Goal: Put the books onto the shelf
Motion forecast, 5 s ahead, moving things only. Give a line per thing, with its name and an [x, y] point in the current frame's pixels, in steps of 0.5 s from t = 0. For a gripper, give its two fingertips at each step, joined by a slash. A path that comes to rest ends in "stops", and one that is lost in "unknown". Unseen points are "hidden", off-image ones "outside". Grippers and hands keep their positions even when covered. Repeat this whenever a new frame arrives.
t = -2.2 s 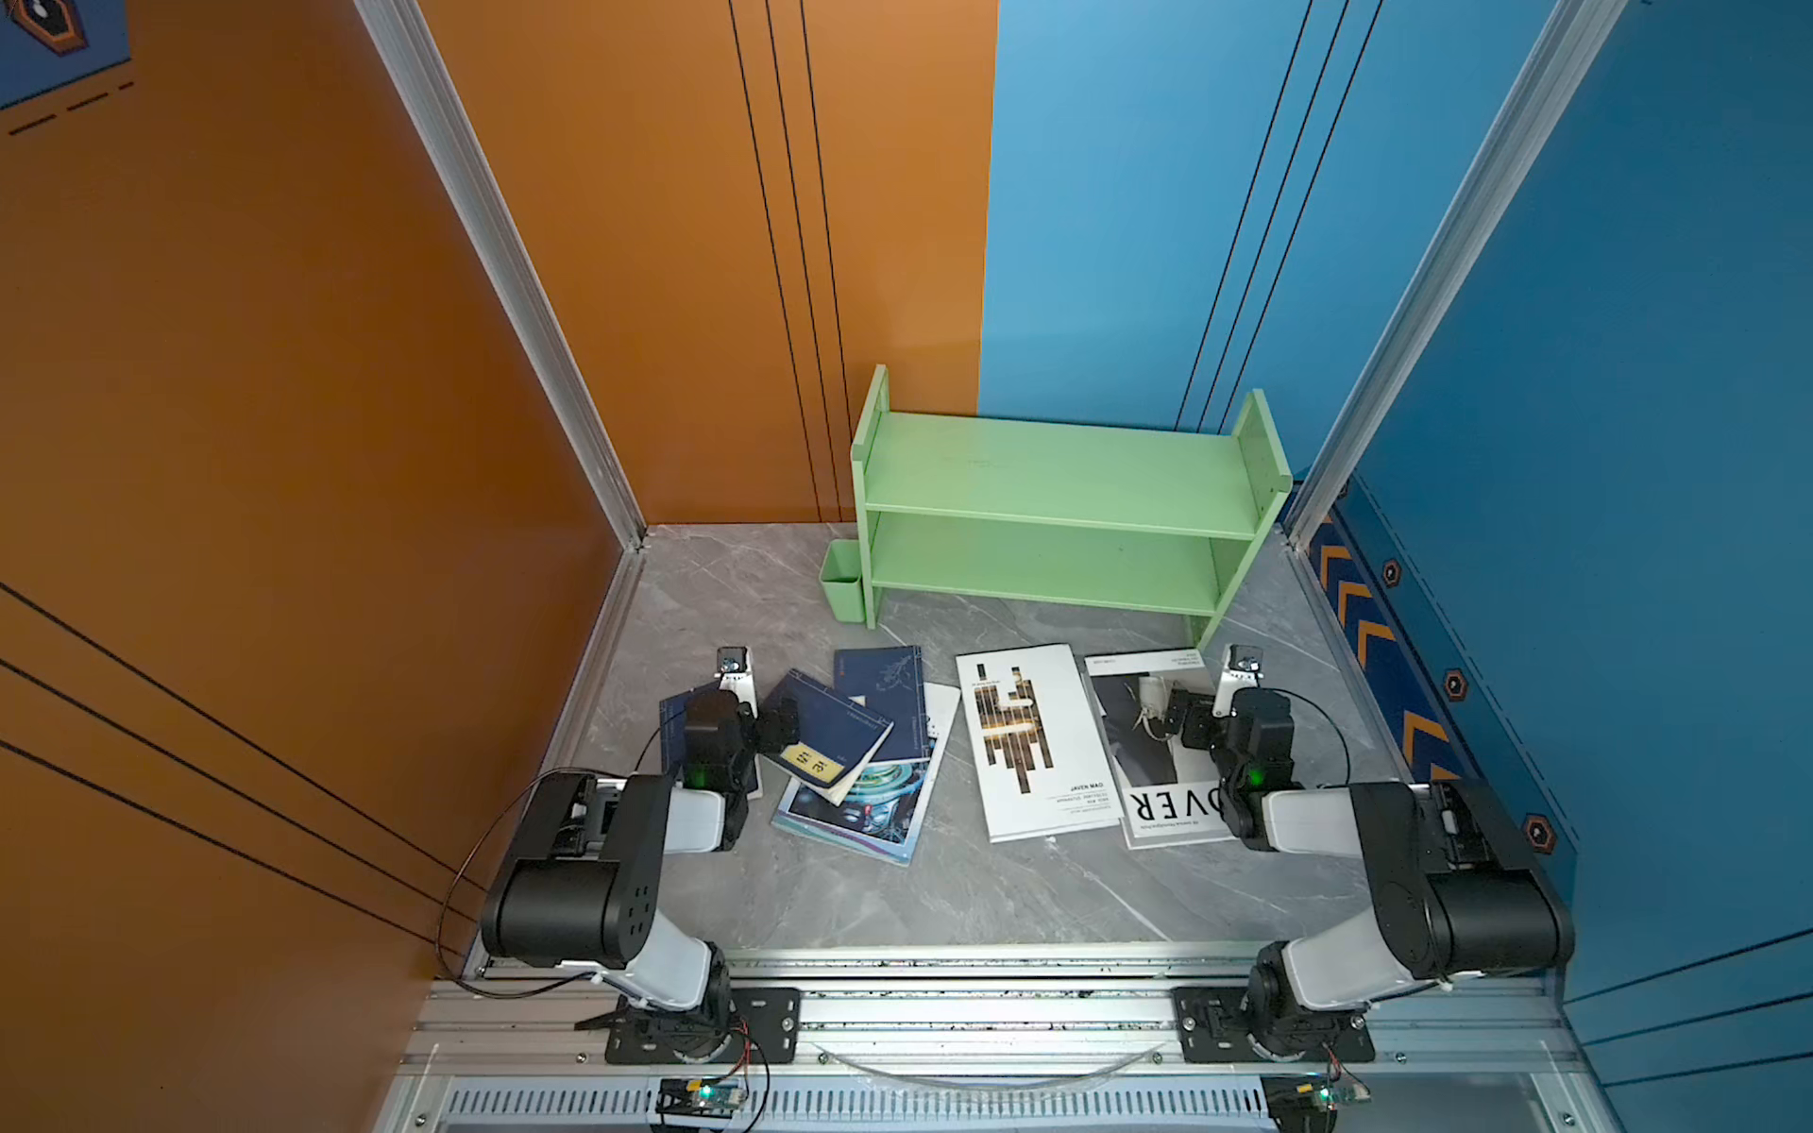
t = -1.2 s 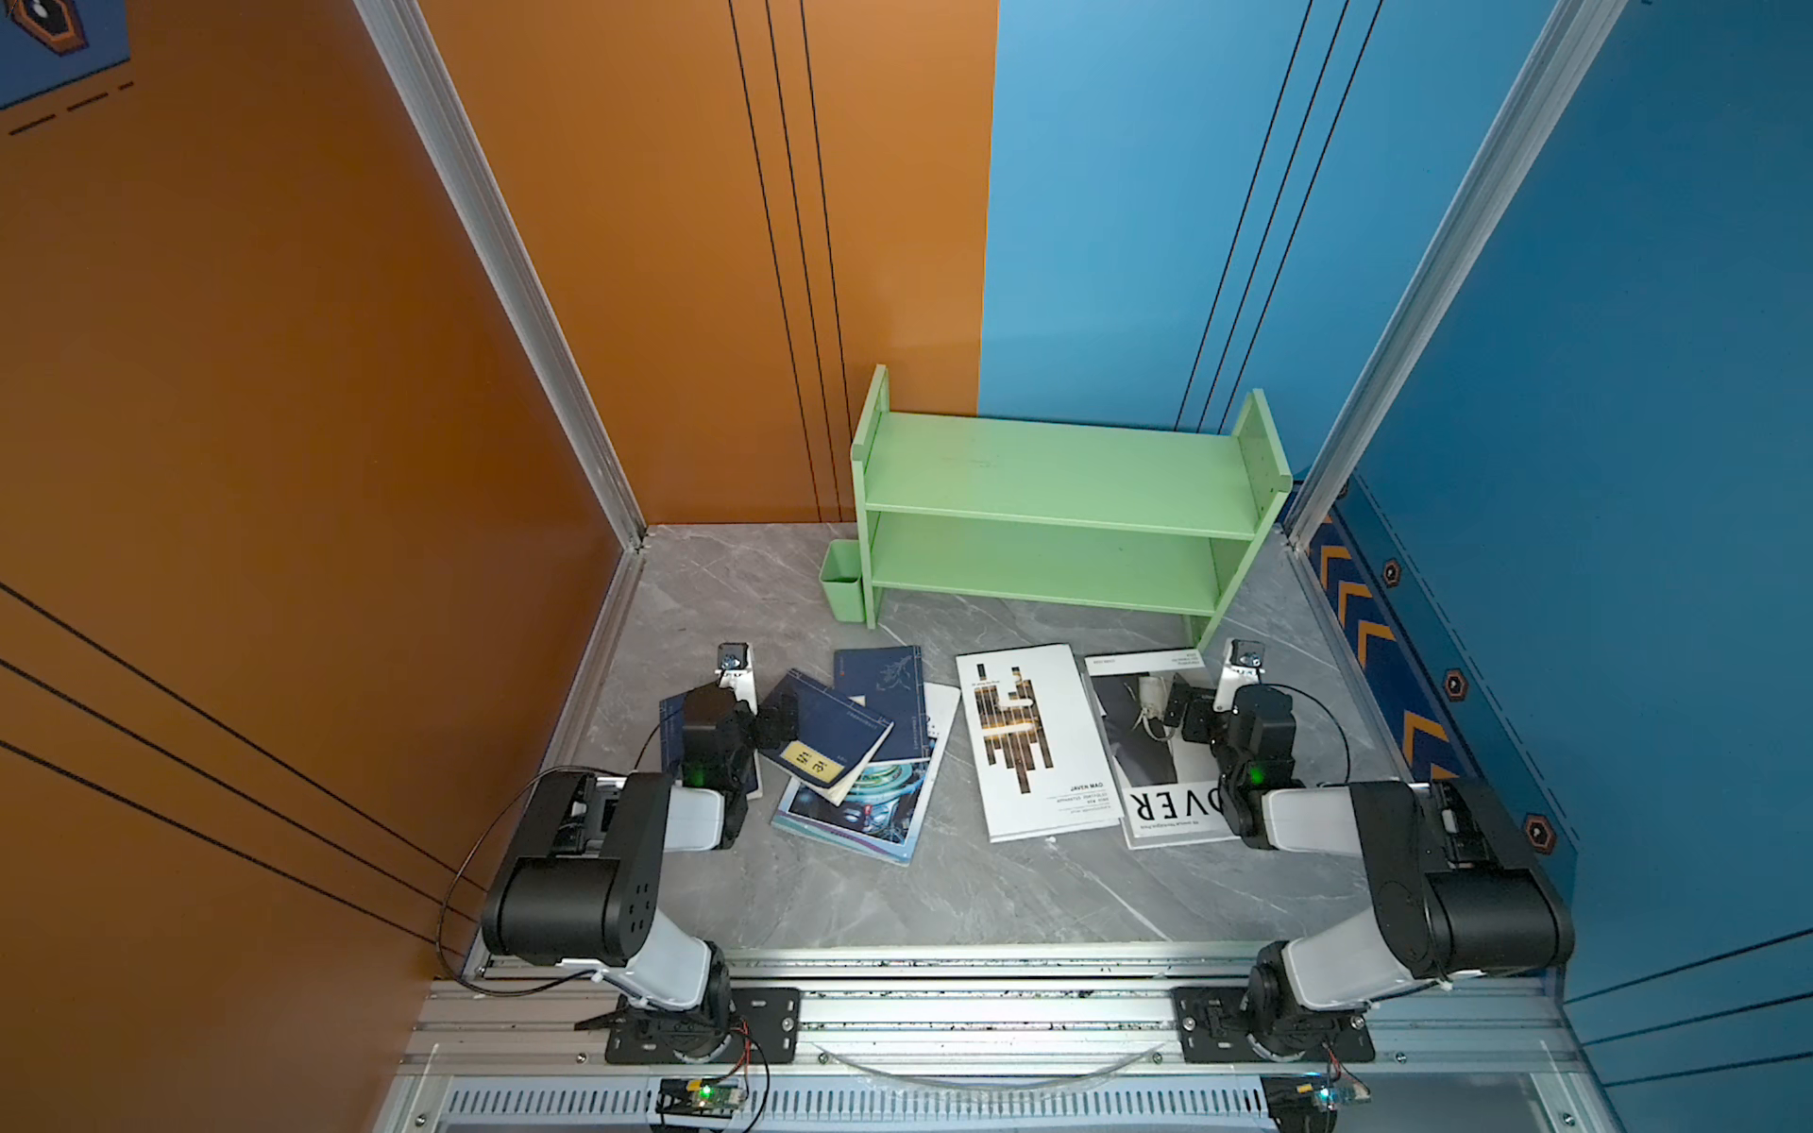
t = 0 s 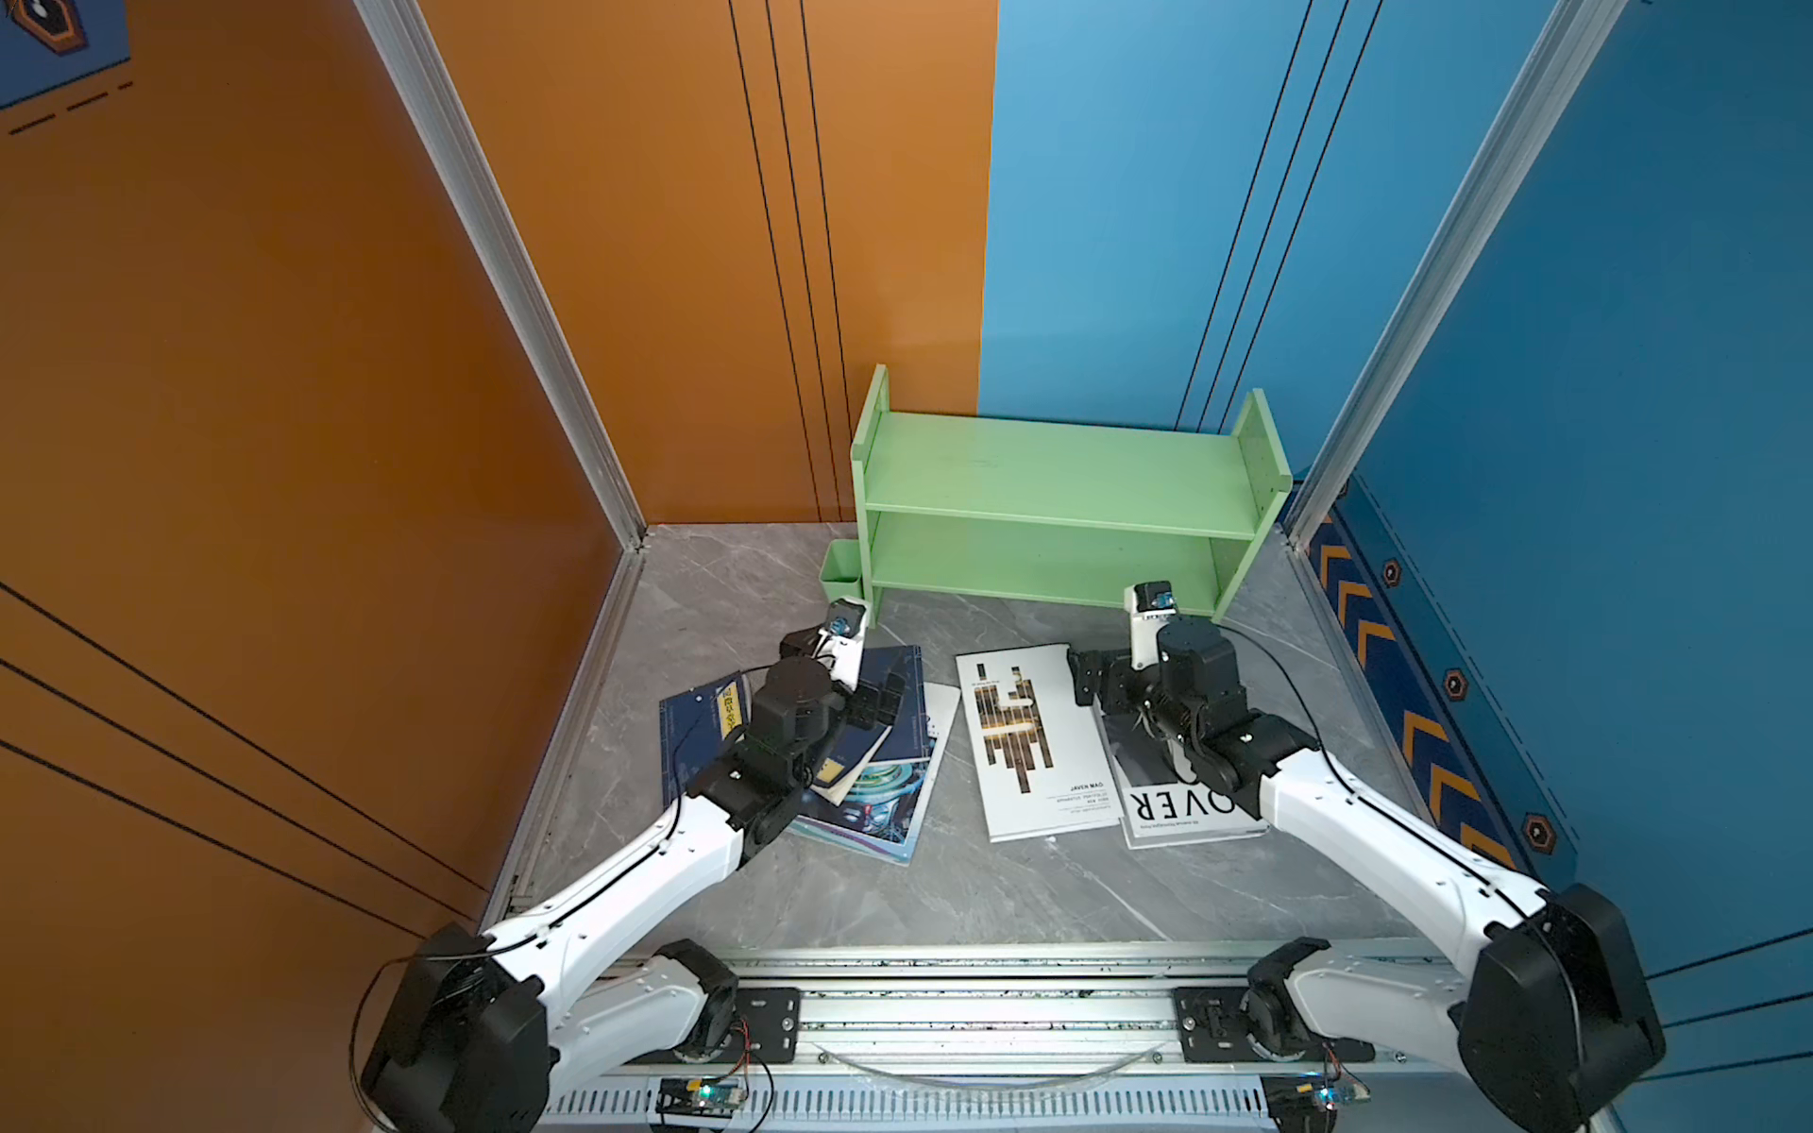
thick LOVER book: [1173, 745] [1173, 745] [1173, 745] [1173, 745] [1169, 744] [1140, 740] [1112, 744] [1105, 735] [1104, 727] [1108, 725] [1142, 705]
white book with brown bars: [1037, 739] [1037, 739] [1037, 739] [1037, 739] [1034, 738] [1008, 731] [974, 725] [965, 722] stops
plain navy book: [881, 702] [881, 702] [881, 702] [881, 702] [881, 702] [872, 699] [852, 691] [843, 688] stops
light blue illustrated book: [867, 762] [867, 762] [867, 762] [867, 762] [866, 762] [857, 757] [838, 746] [827, 743] stops
robot's left gripper: [830, 627]/[903, 653] [926, 717]/[998, 723] [871, 749]/[933, 728] [971, 711]/[1039, 705] [1080, 738]/[1144, 732] [1079, 738]/[1143, 727] [1044, 738]/[1109, 726] [1044, 735]/[1104, 718] [1054, 730]/[1106, 709] [1056, 732]/[1107, 712] [1047, 702]/[1098, 684]
robot's right gripper: [1070, 654]/[1138, 647] [1005, 699]/[1067, 707] [1089, 668]/[1147, 699] [1193, 674]/[1248, 718] [1194, 696]/[1246, 740] [1139, 733]/[1195, 766] [1131, 738]/[1181, 778] [1122, 733]/[1162, 776] [1111, 708]/[1138, 752] [1127, 731]/[1147, 757] [1162, 726]/[1177, 746]

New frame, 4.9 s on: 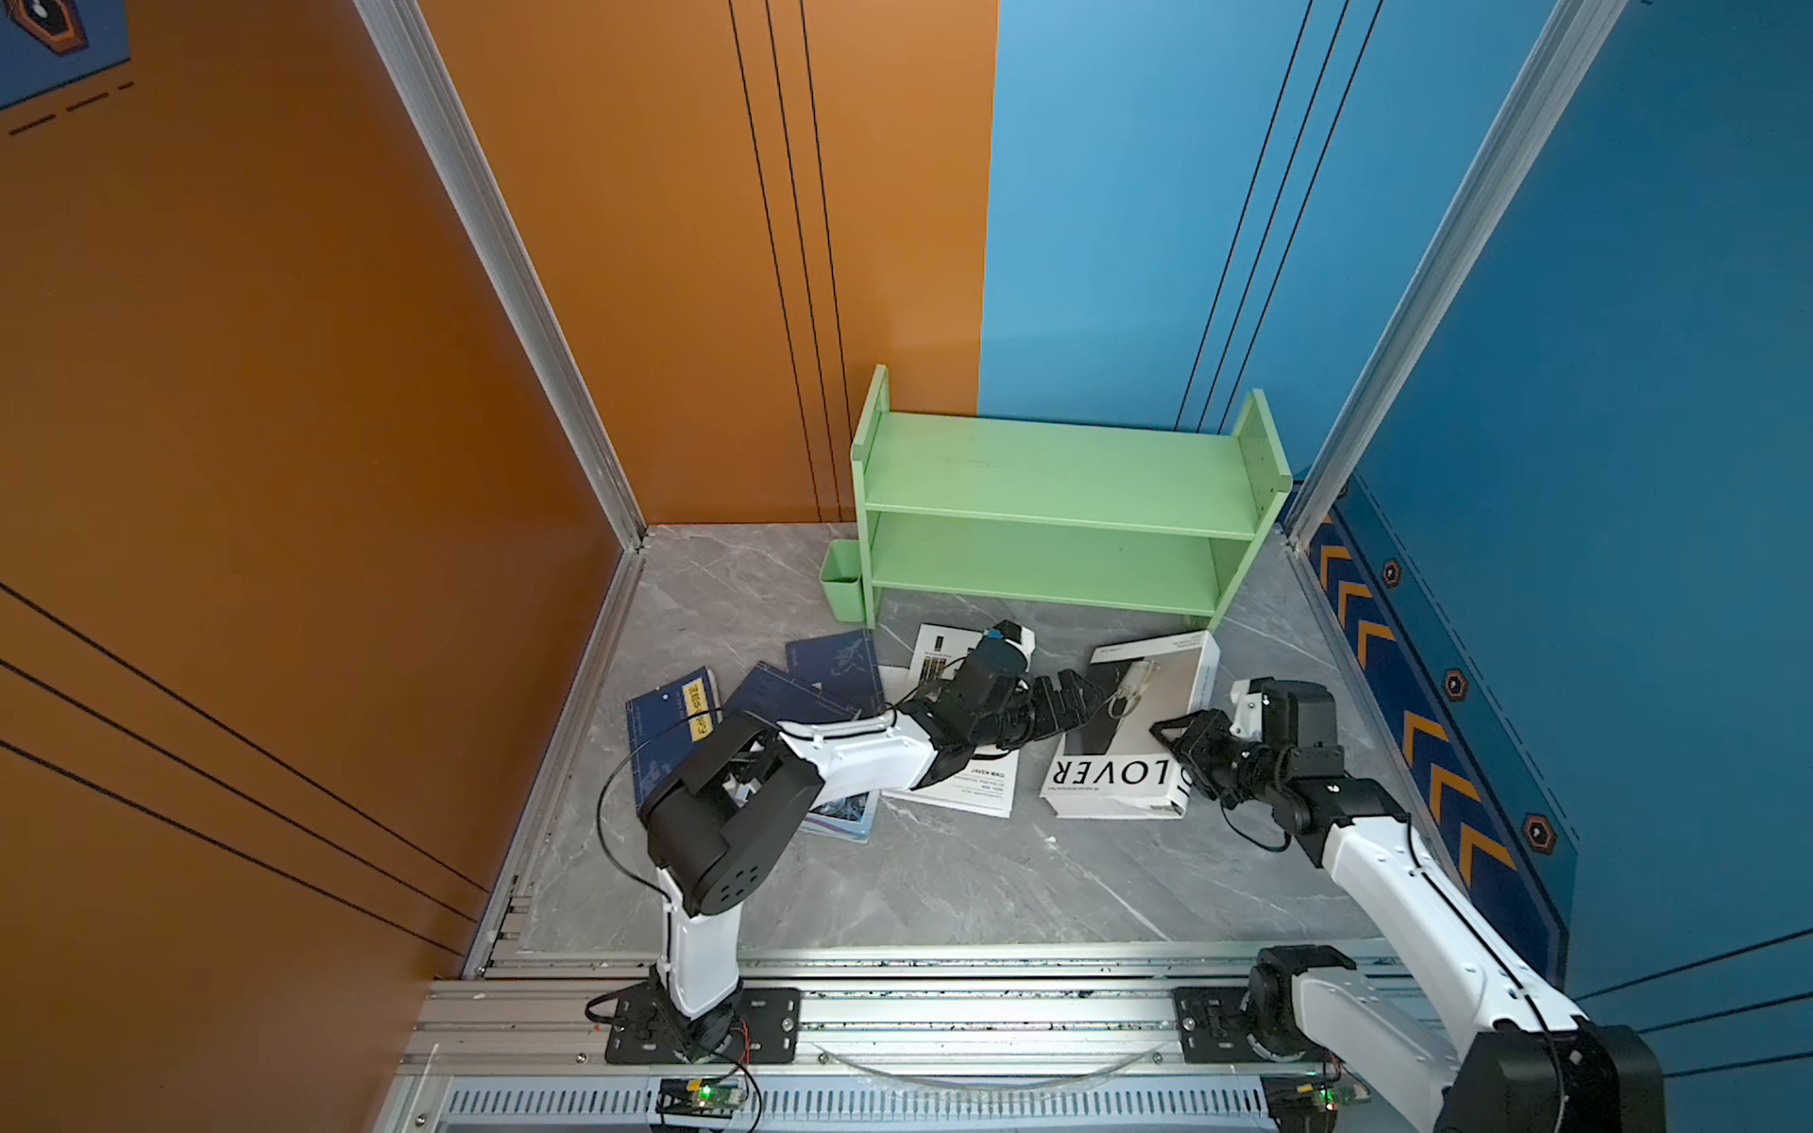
thick LOVER book: [1130, 725] [1190, 623] [1113, 499] [1119, 453] [1130, 467] [1102, 484] [1064, 493] [998, 500] [971, 504] stops
robot's left gripper: [1053, 713]/[1103, 694] [963, 634]/[1020, 616] [966, 606]/[1008, 579] [1027, 583]/[1037, 541] [1044, 582]/[1029, 544] [1054, 560]/[1045, 525] [1039, 554]/[1039, 535] [929, 537]/[935, 518] [907, 554]/[911, 534] stops
robot's right gripper: [1154, 729]/[1168, 749] [1216, 641]/[1230, 661] [1124, 514]/[1139, 534] [1115, 472]/[1124, 497] [1145, 477]/[1151, 505] [1121, 493]/[1126, 520] [1098, 498]/[1109, 540] [1158, 497]/[1172, 540] [1111, 500]/[1119, 537] [1075, 511]/[1084, 546] [1079, 503]/[1081, 532]

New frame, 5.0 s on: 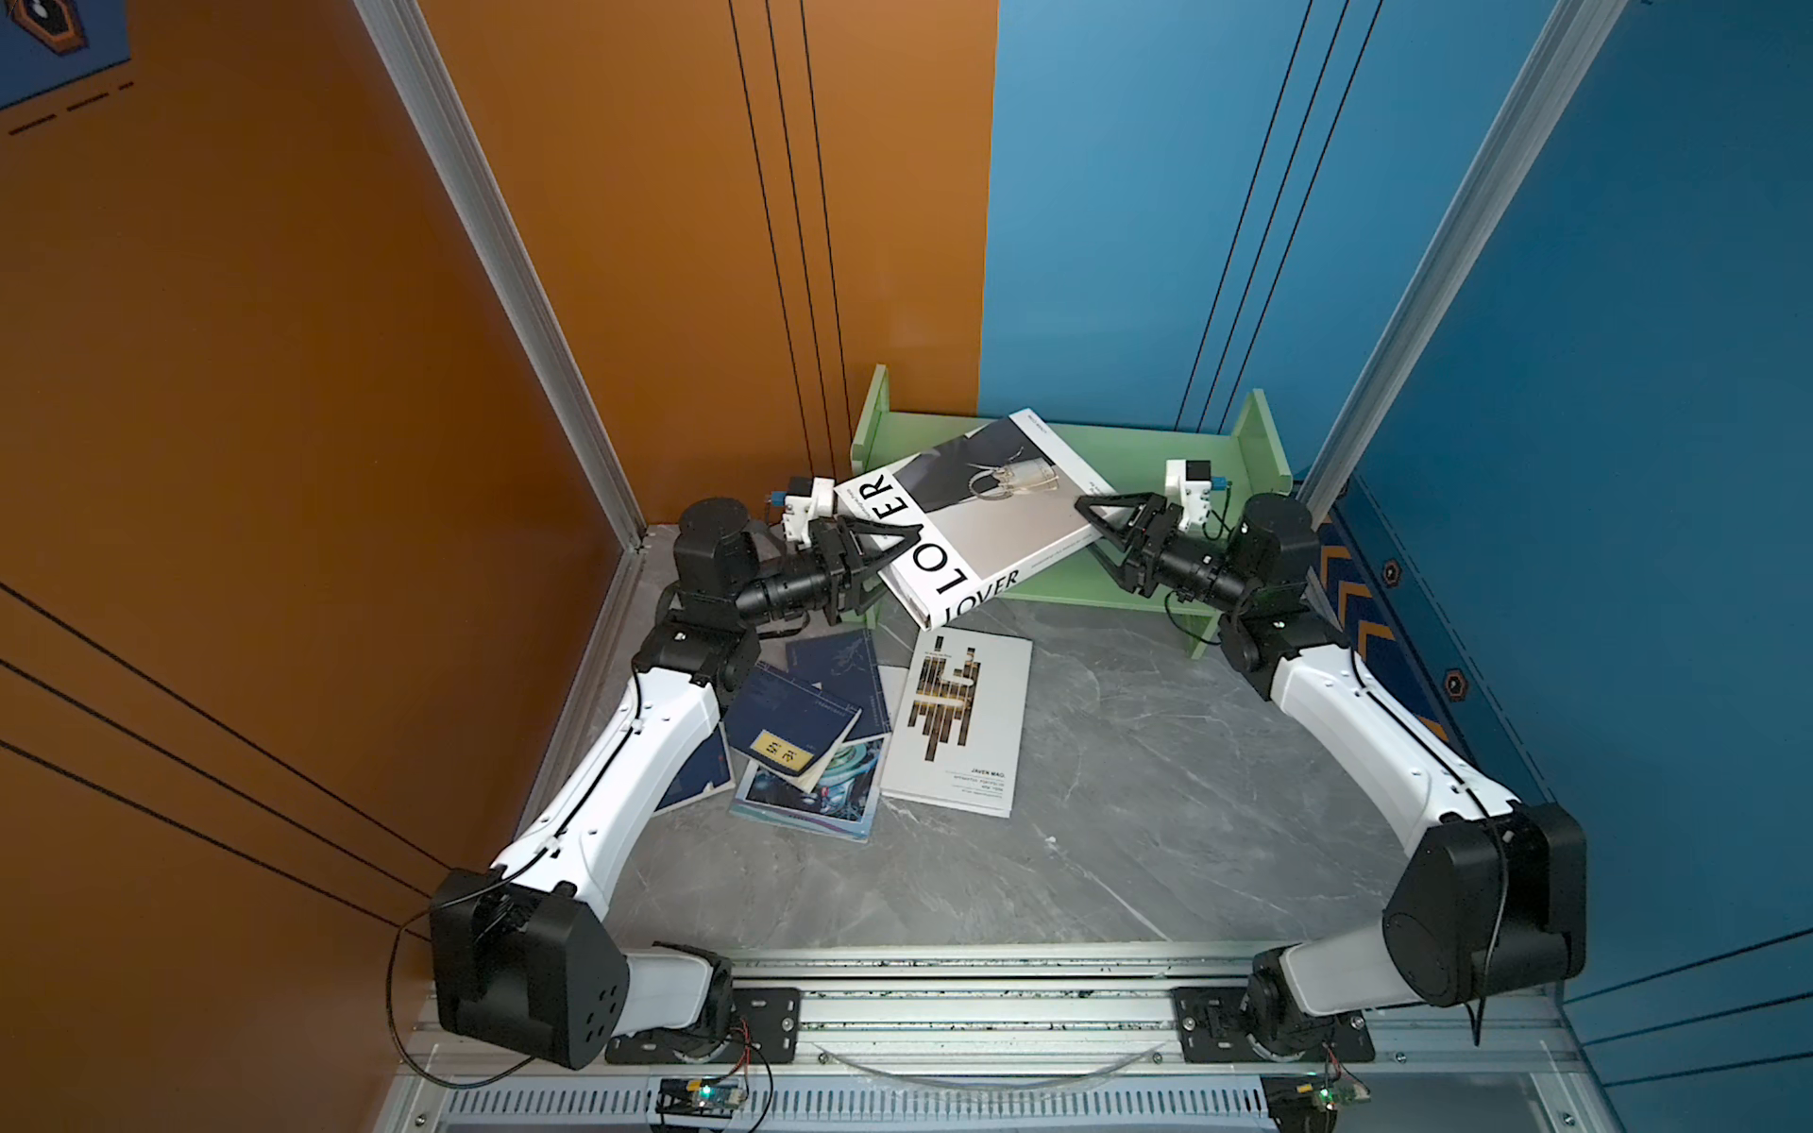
thick LOVER book: [977, 516] [987, 530] [995, 542] [999, 538] [1015, 517] [1045, 484] [1009, 474] [984, 451] stops
robot's left gripper: [914, 560]/[918, 536] [900, 563]/[911, 523] [866, 566]/[885, 521] [868, 619]/[893, 582] [892, 646]/[921, 619] [894, 620]/[922, 595] [848, 589]/[876, 560] [820, 586]/[846, 553] stops
robot's right gripper: [1079, 503]/[1081, 532] [1086, 494]/[1082, 521] [1104, 491]/[1099, 518] [1110, 488]/[1105, 513] [1123, 486]/[1117, 511] [1168, 468]/[1157, 494] [1122, 472]/[1118, 497] [1076, 455]/[1074, 479] [1078, 453]/[1076, 479] [1058, 441]/[1060, 491] [1046, 450]/[1086, 506]

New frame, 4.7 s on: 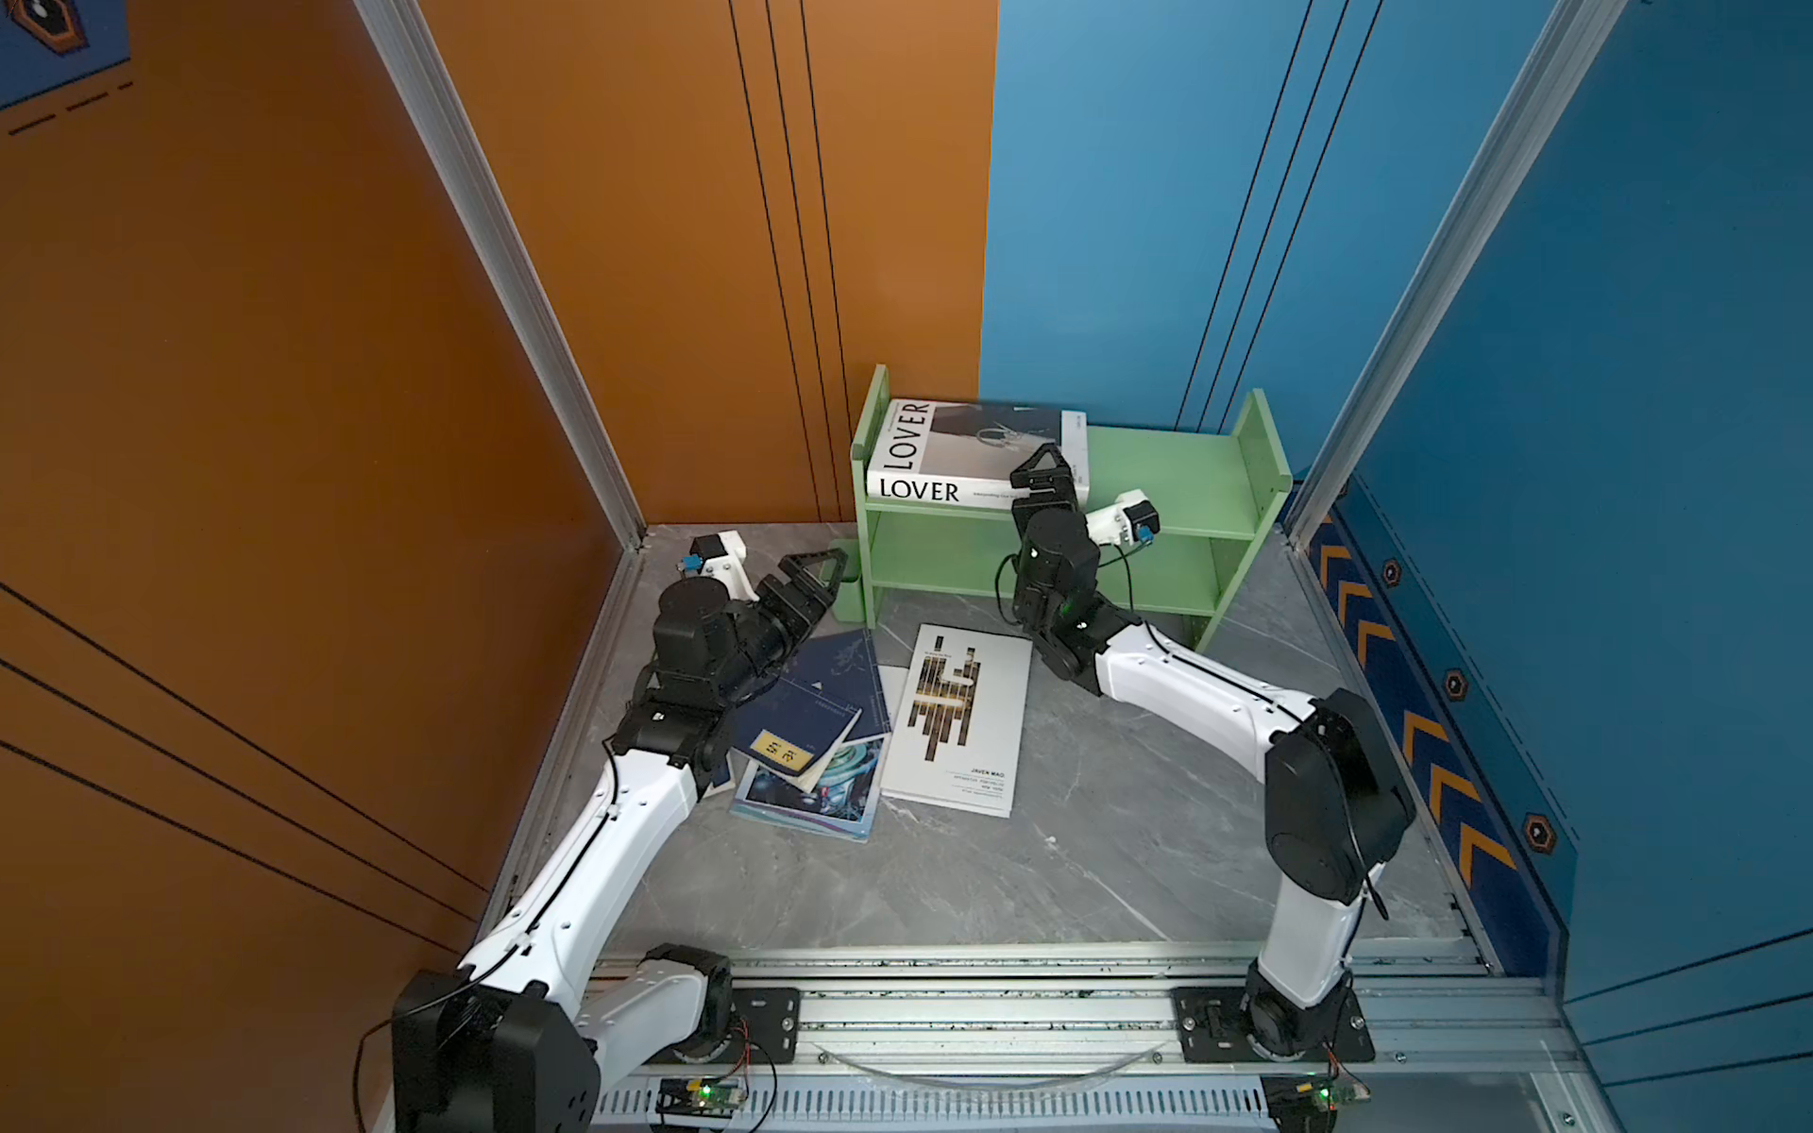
robot's left gripper: [817, 591]/[842, 554] [821, 596]/[845, 558] [822, 596]/[846, 558] [871, 570]/[898, 534] [928, 532]/[955, 501] [939, 519]/[963, 488] [907, 508]/[929, 477] [839, 498]/[865, 465] [866, 508]/[891, 474] [879, 497]/[901, 462] [880, 494]/[902, 459]
robot's right gripper: [1050, 445]/[1064, 503] [1034, 464]/[1089, 512] [1027, 486]/[1089, 524] [1092, 465]/[1152, 507] [1077, 462]/[1133, 494] [1044, 470]/[1098, 499] [1027, 466]/[1078, 492] stops

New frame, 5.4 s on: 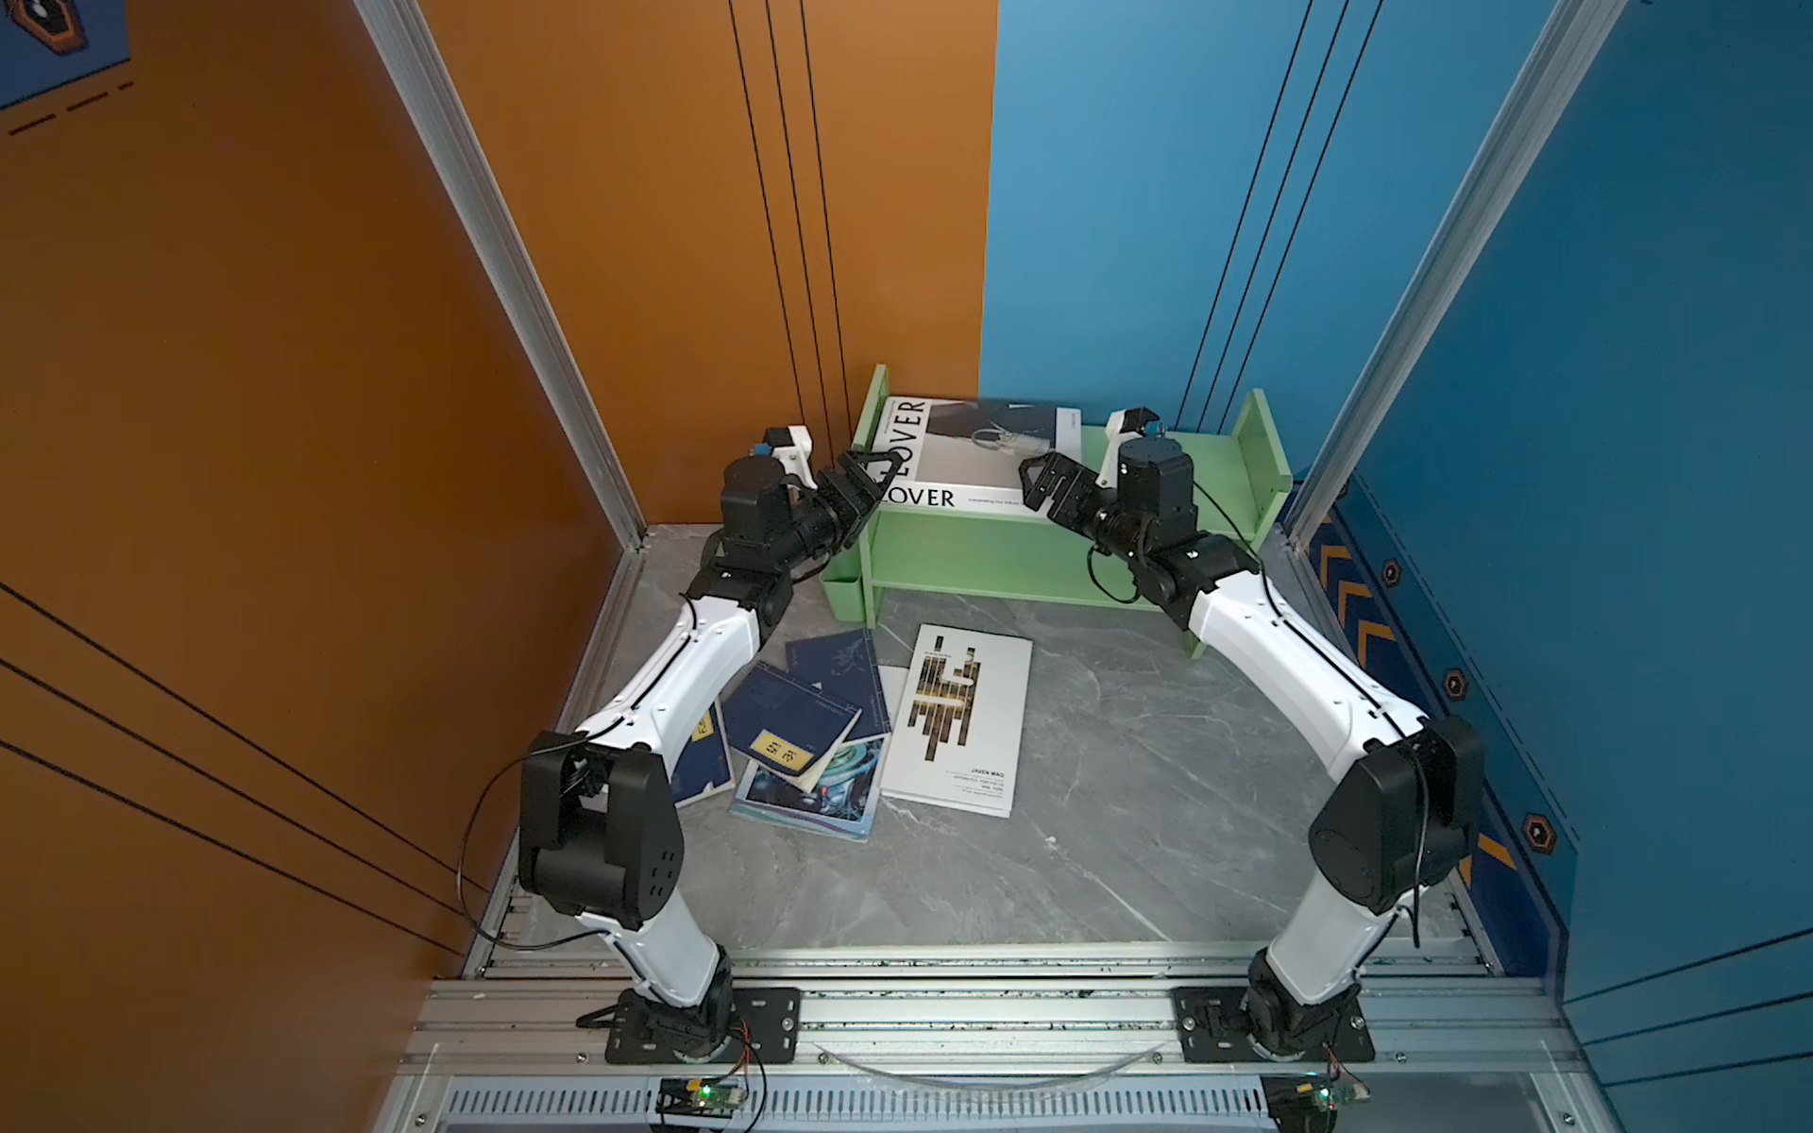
white book with brown bars: [960, 719] [960, 719] [960, 719] [960, 719] [976, 717] [971, 710] [955, 708] [938, 708] [948, 698] [966, 680] [931, 680]
robot's left gripper: [879, 493]/[901, 457] [872, 538]/[907, 511] [886, 722]/[945, 707] [883, 745]/[944, 733] [914, 741]/[971, 728] [926, 717]/[969, 688] [880, 702]/[926, 672] [848, 762]/[900, 735] [887, 743]/[932, 715] [907, 712]/[939, 673] [911, 691]/[947, 656]
robot's right gripper: [1023, 465]/[1078, 493] [1055, 478]/[1121, 497] [1023, 661]/[1090, 670] [987, 714]/[1049, 727] [979, 724]/[1033, 736] [989, 708]/[1038, 724] [950, 715]/[997, 730] [956, 727]/[1005, 737] [965, 725]/[1001, 733] [980, 700]/[1012, 714] [921, 724]/[953, 734]

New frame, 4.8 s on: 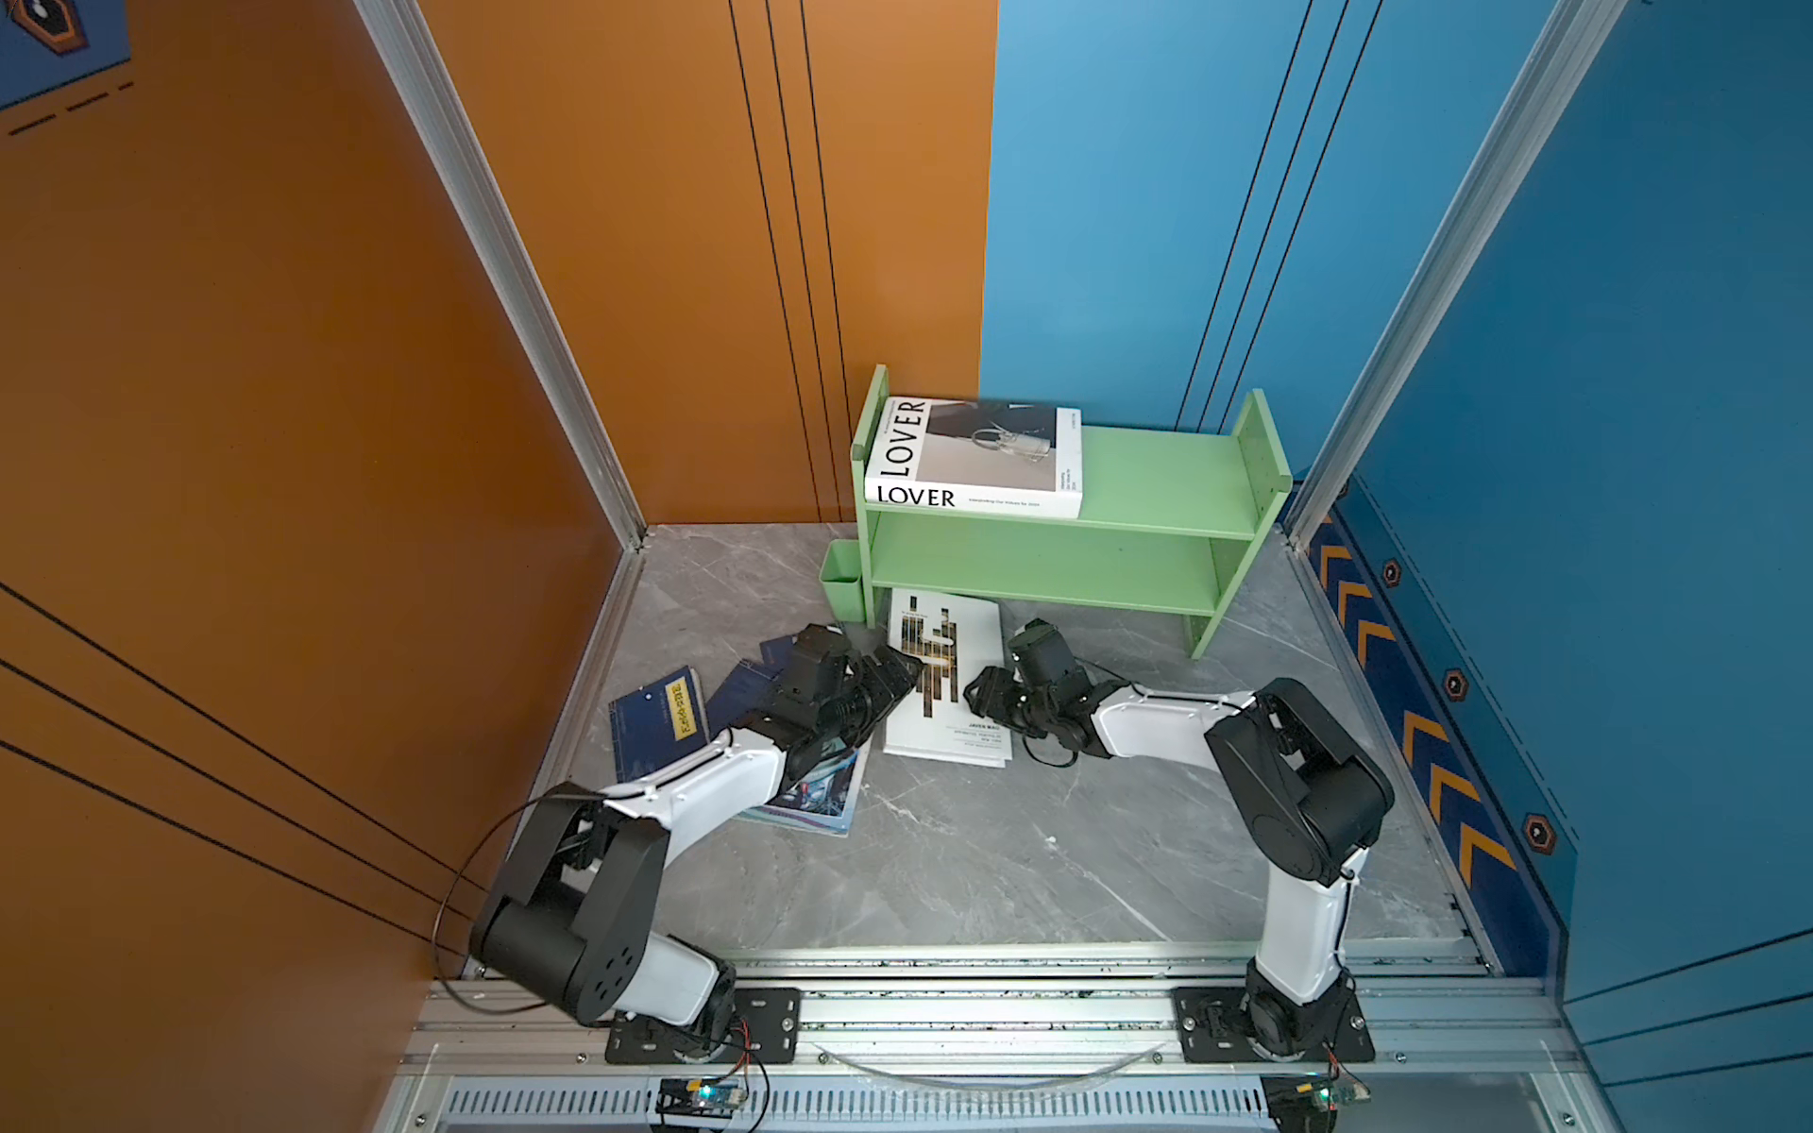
white book with brown bars: [946, 677] [909, 685] [906, 685] [916, 684] [930, 682] [943, 680] [917, 688] [905, 691] stops
robot's left gripper: [891, 704]/[925, 665] [858, 697]/[900, 660] [807, 720]/[860, 692] [847, 694]/[899, 676] [869, 676]/[911, 655] [882, 662]/[913, 630] [868, 689]/[892, 649] [800, 754]/[847, 714] [799, 714]/[853, 690] [822, 686]/[873, 672] [844, 685]/[886, 673]
robot's right gripper: [964, 695]/[995, 708] [913, 728]/[946, 737] [918, 725]/[952, 734] [921, 724]/[955, 732] [936, 719]/[970, 728] [946, 714]/[977, 729] [942, 714]/[970, 730] [907, 735]/[946, 742] [936, 735]/[978, 742] stops

